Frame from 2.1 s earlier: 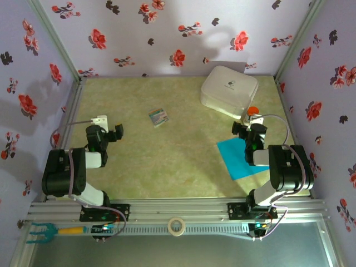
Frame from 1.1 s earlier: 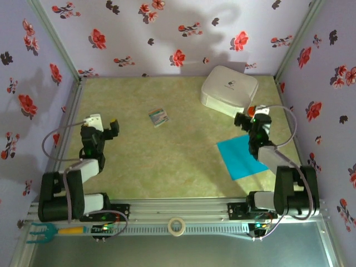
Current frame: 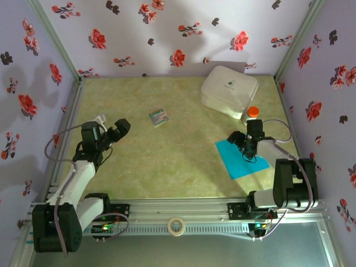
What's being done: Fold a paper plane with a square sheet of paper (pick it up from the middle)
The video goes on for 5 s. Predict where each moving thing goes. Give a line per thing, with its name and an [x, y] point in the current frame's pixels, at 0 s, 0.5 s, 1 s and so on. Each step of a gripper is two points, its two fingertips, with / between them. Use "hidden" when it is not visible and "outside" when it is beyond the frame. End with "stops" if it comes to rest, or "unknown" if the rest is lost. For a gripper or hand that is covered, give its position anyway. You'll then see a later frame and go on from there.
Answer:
blue square paper sheet: [243, 155] [231, 155] [219, 155] [210, 154] [191, 156] [185, 157] [185, 157] [185, 157] [185, 157] [181, 158] [180, 158]
robot's left gripper: [116, 132]/[128, 123] [120, 134]/[132, 124] [125, 132]/[137, 124] [126, 133]/[139, 126] [111, 131]/[128, 125] [125, 137]/[137, 131] [166, 142]/[180, 140] [176, 149]/[191, 149] [176, 153]/[192, 154] [172, 154]/[188, 156] [171, 151]/[187, 152]
robot's right gripper: [231, 141]/[244, 151] [218, 136]/[228, 148] [210, 134]/[221, 144] [210, 142]/[222, 149] [193, 141]/[202, 151] [190, 140]/[200, 152] [215, 131]/[228, 142] [219, 137]/[234, 149] [220, 138]/[235, 151] stops

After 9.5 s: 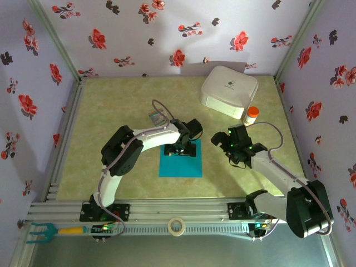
blue square paper sheet: [181, 159] [181, 159] [181, 157] [186, 154] [191, 150] [196, 146] [195, 149] [193, 150] [191, 151] [188, 152] [186, 153]
robot's left gripper: [172, 154]/[190, 155] [172, 154]/[189, 155] [175, 154]/[187, 155] [178, 153]/[187, 154] [183, 149]/[191, 149] [190, 144]/[196, 141] [191, 144]/[195, 140] [185, 150]/[191, 146] [177, 151]/[186, 148] [174, 150]/[181, 148] [173, 151]/[181, 149]
robot's right gripper: [216, 140]/[229, 153] [216, 140]/[229, 153] [216, 140]/[229, 153] [217, 141]/[231, 154] [217, 141]/[231, 154] [218, 132]/[230, 145] [213, 132]/[225, 145] [210, 136]/[222, 148] stops

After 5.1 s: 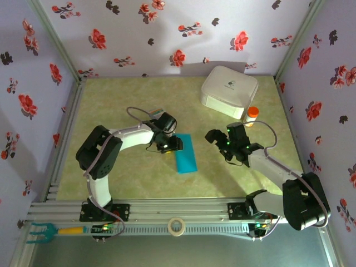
robot's left gripper: [173, 151]/[181, 149] [172, 151]/[181, 150] [172, 151]/[181, 150] [172, 151]/[181, 150] [172, 151]/[181, 150] [172, 151]/[181, 150] [172, 151]/[181, 150] [172, 151]/[181, 150] [172, 151]/[182, 150] [172, 150]/[183, 149] [176, 142]/[182, 139]
robot's right gripper: [208, 137]/[220, 149] [208, 137]/[220, 149] [208, 137]/[220, 149] [208, 137]/[220, 149] [208, 137]/[220, 149] [207, 138]/[219, 150] [200, 145]/[202, 147] [191, 150]/[192, 150] stops

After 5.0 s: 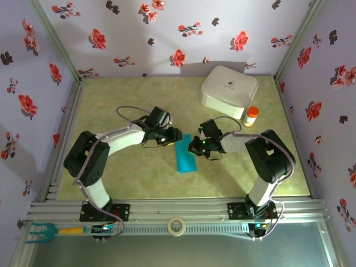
robot's left gripper: [176, 142]/[182, 139] [184, 143]/[184, 143] [182, 148]/[182, 148] [180, 150]/[180, 150] [178, 144]/[178, 144] [179, 138]/[179, 138] [178, 139]/[178, 139] [176, 133]/[176, 133] [174, 129]/[174, 129] [180, 135]/[180, 135] [183, 149]/[183, 149]

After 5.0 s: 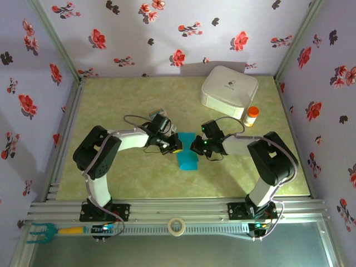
robot's left gripper: [183, 149]/[183, 149] [180, 155]/[180, 155] [180, 154]/[180, 154] [182, 157]/[183, 157] [179, 160]/[179, 160] [185, 156]/[185, 156] [181, 164]/[182, 163] [183, 159]/[184, 158] [183, 163]/[183, 163] [182, 168]/[182, 168] [179, 172]/[179, 172]

